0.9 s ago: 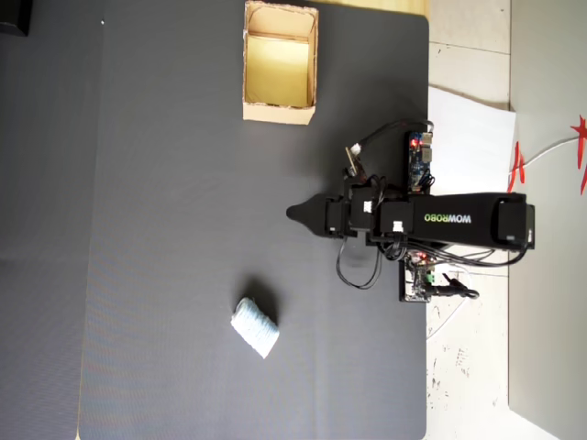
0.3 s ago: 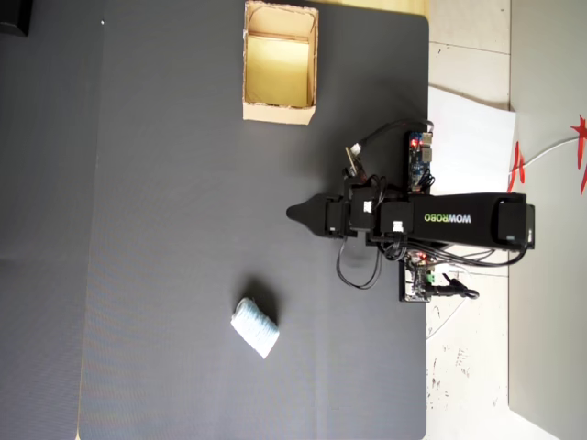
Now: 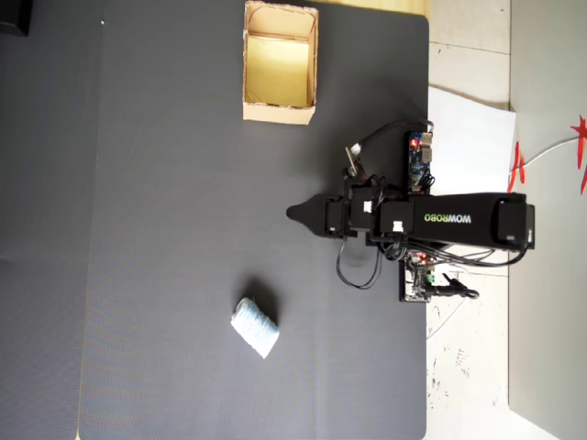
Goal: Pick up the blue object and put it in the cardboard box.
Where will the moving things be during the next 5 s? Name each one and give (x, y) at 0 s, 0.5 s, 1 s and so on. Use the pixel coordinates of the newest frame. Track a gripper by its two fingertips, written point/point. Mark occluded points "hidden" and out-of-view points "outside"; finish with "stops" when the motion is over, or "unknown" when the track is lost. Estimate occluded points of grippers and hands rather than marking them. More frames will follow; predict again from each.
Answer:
black robot gripper: (287, 213)/(291, 214) (287, 213)/(291, 214) (287, 213)/(291, 214) (287, 213)/(291, 214) (288, 233)/(291, 233) (292, 259)/(296, 253) (302, 292)/(309, 272) (287, 335)/(296, 305) (262, 344)/(278, 315) (248, 346)/(266, 323) (249, 339)/(263, 322)

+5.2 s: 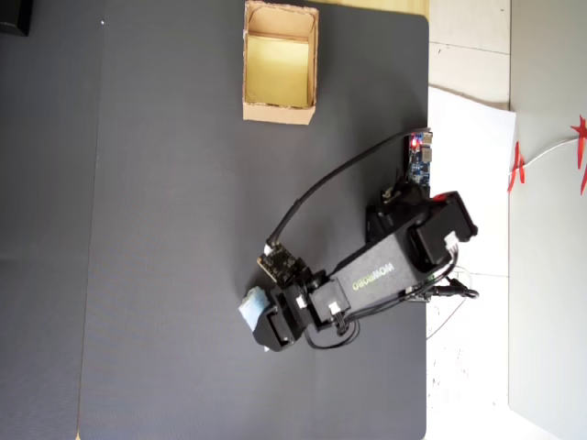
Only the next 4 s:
light blue cloth roll: (260, 318) (268, 240) (278, 135) (282, 63) (275, 45) (270, 49) stops
black robot gripper: (253, 334)/(266, 318) (259, 250)/(268, 244) (269, 131)/(275, 144) (277, 53)/(279, 85) (275, 61)/(279, 98) (269, 138)/(275, 152) (278, 203)/(282, 205) (284, 221)/(288, 222) (286, 225)/(290, 225)

